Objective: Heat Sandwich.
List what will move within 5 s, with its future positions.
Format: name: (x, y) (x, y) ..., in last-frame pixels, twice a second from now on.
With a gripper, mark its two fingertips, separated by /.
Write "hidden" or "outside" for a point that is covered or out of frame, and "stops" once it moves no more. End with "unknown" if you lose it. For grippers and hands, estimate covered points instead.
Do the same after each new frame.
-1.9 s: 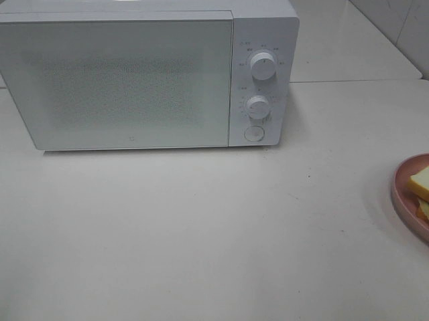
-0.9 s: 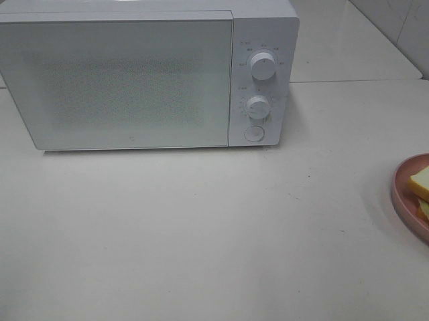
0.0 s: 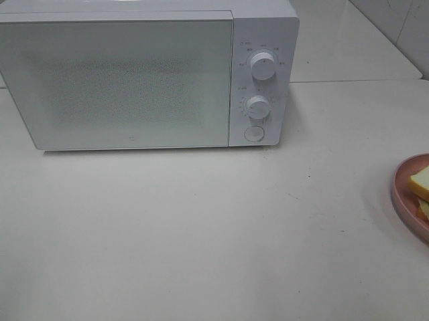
black robot gripper: outside outside outside outside outside outside (397, 82)/(401, 82) (349, 95)/(353, 95) (306, 115)/(310, 115) (292, 130)/(296, 131) (283, 133)/(287, 134)

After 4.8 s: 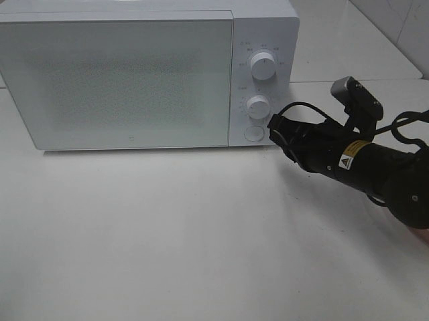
black robot gripper: (288, 132)/(292, 134) (275, 134)/(279, 136) (265, 138)/(268, 139) (260, 135)/(264, 136) (256, 134)/(260, 135) (253, 134)/(257, 135) stops

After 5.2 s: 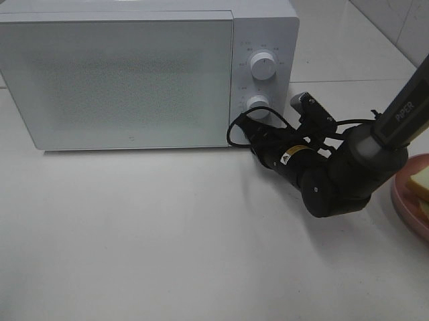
white microwave door: (123, 83) (117, 101) (76, 140) (41, 166) (35, 171) stops
black robot gripper: (252, 133)/(256, 134) (252, 132)/(256, 133) (252, 132)/(256, 133) (252, 132)/(256, 133) (253, 132)/(257, 133) (263, 129)/(267, 130) (279, 125)/(283, 127) (294, 127)/(298, 128) (313, 133)/(317, 134) (335, 140)/(340, 141) (322, 127)/(344, 128)

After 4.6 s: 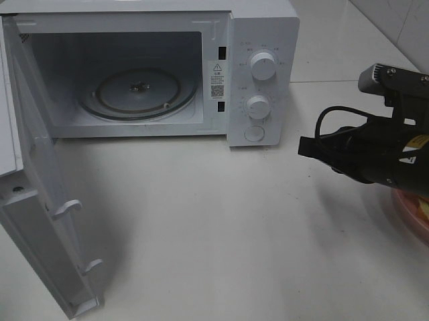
black robot gripper: (339, 142)/(345, 142) (318, 123)/(344, 125) (312, 109)/(364, 102) (333, 114)/(397, 105) (368, 129)/(422, 124) (389, 145)/(428, 142) (382, 166)/(428, 162) (374, 184)/(428, 179) (373, 198)/(428, 192) (372, 208)/(428, 201) (371, 209)/(428, 202)

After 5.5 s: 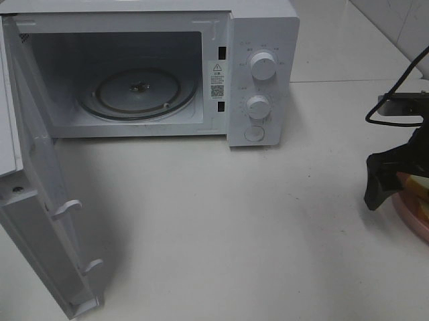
black robot gripper: (371, 210)/(428, 202) (366, 212)/(426, 205) (362, 217)/(420, 211) (364, 221)/(414, 214) (372, 223)/(410, 215) (389, 222)/(404, 215) (393, 221)/(402, 215) (393, 221)/(402, 215) (411, 214)/(418, 208) (427, 202)/(428, 196) (428, 192)/(428, 187)

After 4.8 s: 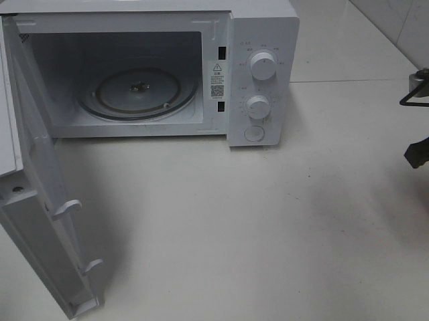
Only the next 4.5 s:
pink plate: hidden (428, 164) (425, 162) (366, 183) (302, 191) (243, 198) (194, 209) (188, 199) (162, 161) (139, 123)
sandwich: hidden hidden (428, 160) (369, 175) (301, 182) (243, 188) (197, 197) (192, 187) (164, 150) (142, 113)
black robot gripper: (428, 192)/(428, 187) (428, 192)/(428, 187) (406, 197)/(413, 190) (355, 224)/(358, 216) (319, 234)/(319, 226) (287, 235)/(284, 227) (260, 233)/(255, 227) (252, 223)/(247, 216) (222, 179)/(218, 172) (197, 137)/(193, 131)

